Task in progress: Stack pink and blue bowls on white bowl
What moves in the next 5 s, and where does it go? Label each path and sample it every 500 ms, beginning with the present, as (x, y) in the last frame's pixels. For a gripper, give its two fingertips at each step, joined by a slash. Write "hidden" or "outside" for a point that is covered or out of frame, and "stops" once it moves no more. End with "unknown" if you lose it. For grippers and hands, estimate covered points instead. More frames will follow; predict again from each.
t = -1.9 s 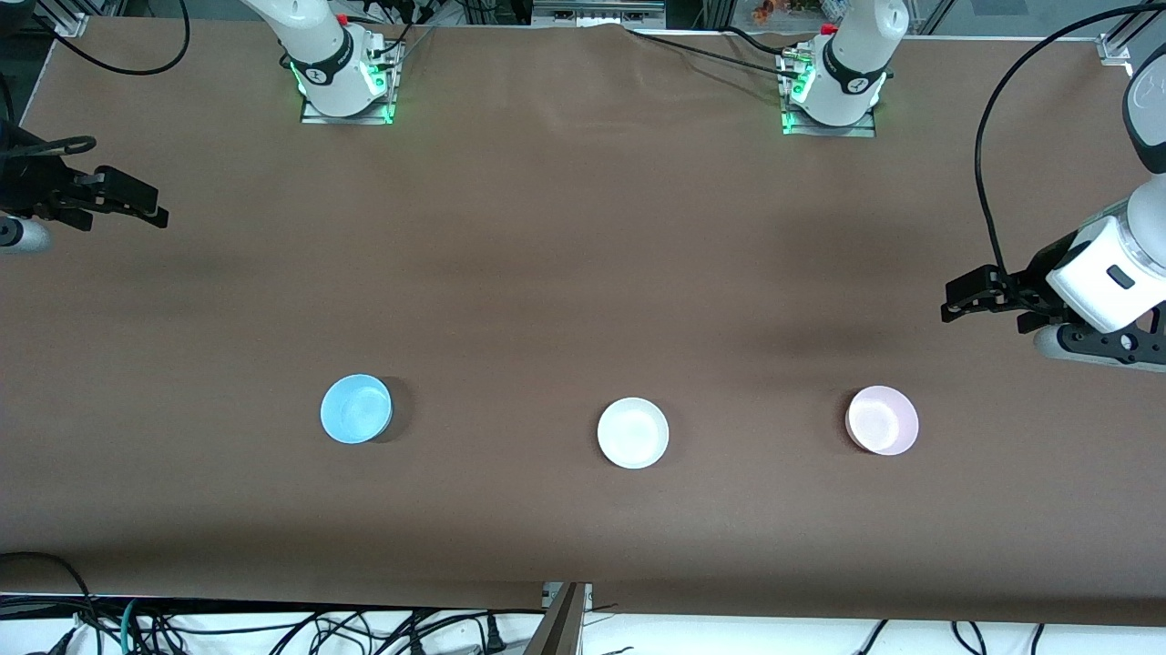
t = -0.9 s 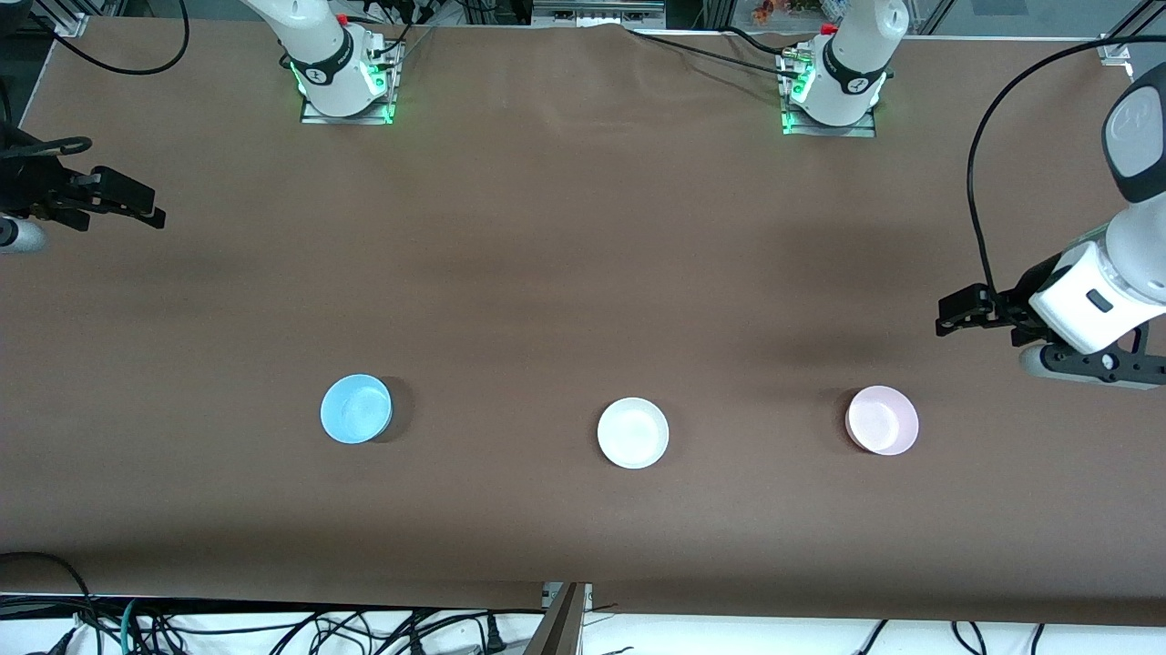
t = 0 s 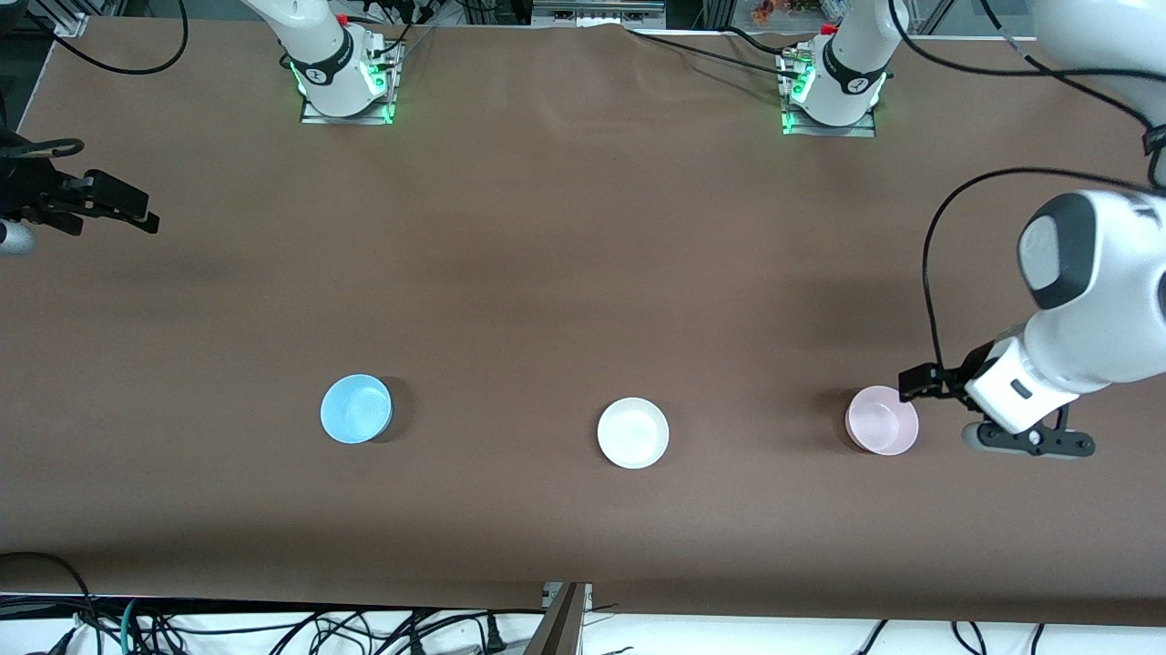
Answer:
robot's left gripper: (903, 396)/(966, 402) (889, 411)/(949, 417) (883, 419)/(943, 425) (867, 417)/(923, 424) (858, 410)/(913, 416) (842, 412)/(894, 419) (823, 419)/(873, 425) (823, 417)/(873, 422) stops

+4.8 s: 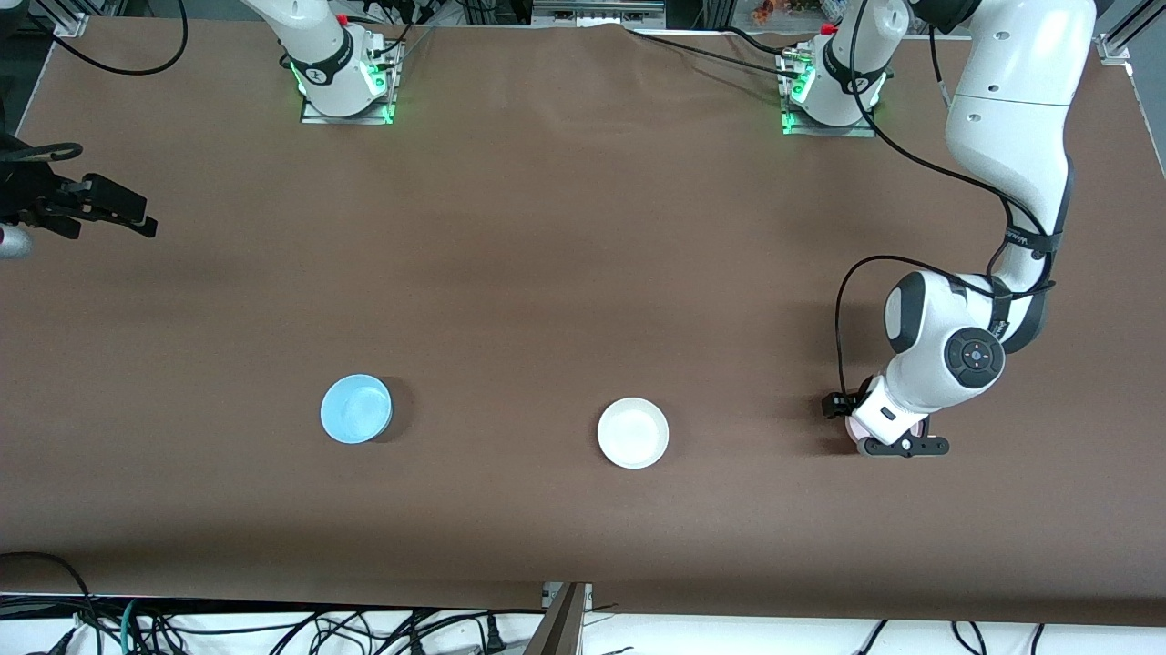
pink bowl: (882, 420) (882, 420) (882, 420) (882, 420) (882, 419) (881, 416) (873, 414) (844, 409) (782, 385) (720, 382) (675, 398)
robot's left gripper: (829, 414)/(869, 414) (828, 413)/(863, 413) (830, 412)/(859, 412) (835, 412)/(853, 412) (841, 412)/(846, 412) (847, 413)/(848, 413) (843, 418)/(845, 418) (808, 412)/(809, 412) (741, 384)/(743, 383) (685, 384)/(686, 384) (646, 420)/(647, 419)
robot's right gripper: (80, 232)/(151, 230) (73, 241)/(144, 240) (74, 242)/(145, 241) (74, 242)/(145, 241) (74, 242)/(145, 241) (73, 242)/(144, 242) (85, 250)/(154, 249) (143, 290)/(204, 290) (224, 382)/(279, 380) (300, 411)/(349, 408) (305, 417)/(344, 415)

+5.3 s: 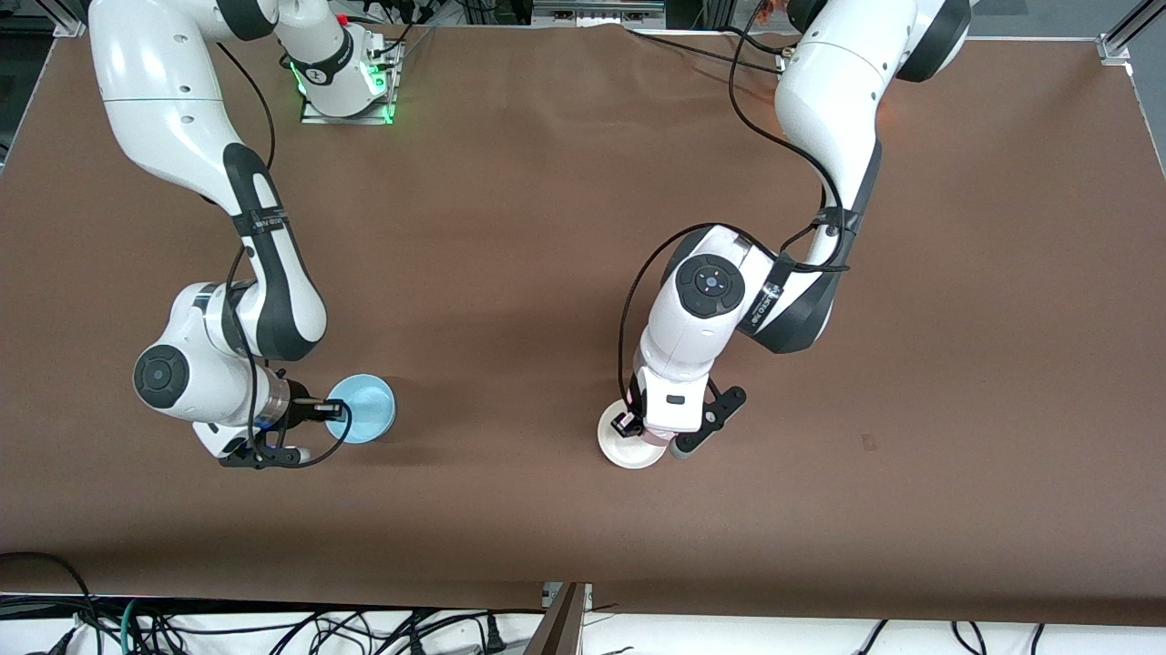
pink bowl: (663, 406) (646, 410) (639, 414) (635, 419) (632, 423) stops
blue bowl: (361, 408) (363, 409) (364, 409) (364, 409) (365, 415) (368, 417) (381, 419) (415, 420) (463, 418) (546, 415) (604, 426)
robot's left gripper: (634, 429)/(635, 428) (620, 427)/(621, 426) (617, 432)/(618, 431) (618, 434)/(619, 433) (617, 434)/(619, 432) (616, 444)/(630, 430) (620, 439)/(634, 425) (634, 427)/(651, 414) (685, 401)/(704, 391) (774, 384)/(796, 378) (855, 382)/(882, 379)
robot's right gripper: (319, 416)/(341, 416) (326, 416)/(337, 416) (330, 414)/(339, 414) (330, 414)/(339, 414) (335, 414)/(336, 414) (338, 415)/(339, 415) (351, 418)/(351, 418) (383, 416)/(384, 416) (433, 410)/(434, 410) (520, 401)/(521, 402) (581, 406)/(582, 407)

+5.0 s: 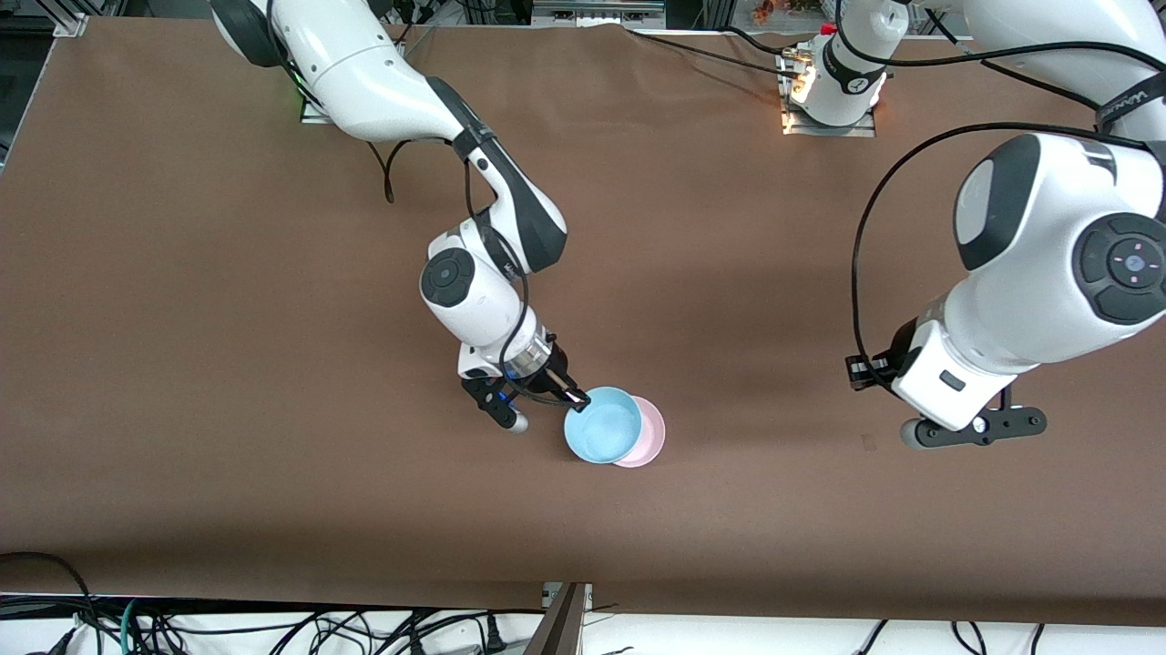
blue bowl: (603, 426) (625, 419) stops
robot's left gripper: (854, 382)/(881, 379) (875, 369)/(911, 367) (879, 367)/(921, 365) (883, 361)/(924, 358) (882, 357)/(924, 354) (908, 353)/(952, 354) (912, 333)/(957, 335) (869, 320)/(914, 327) (836, 311)/(880, 318) (838, 297)/(883, 303) (857, 292)/(901, 297)
robot's right gripper: (580, 406)/(580, 406) (605, 400)/(606, 401) (609, 395)/(610, 396) (602, 401)/(602, 402) (602, 403)/(603, 403) (598, 402)/(609, 412) (570, 401)/(595, 426) (438, 398)/(483, 428) (254, 341)/(307, 363) (167, 238)/(227, 252) (135, 243)/(197, 252)

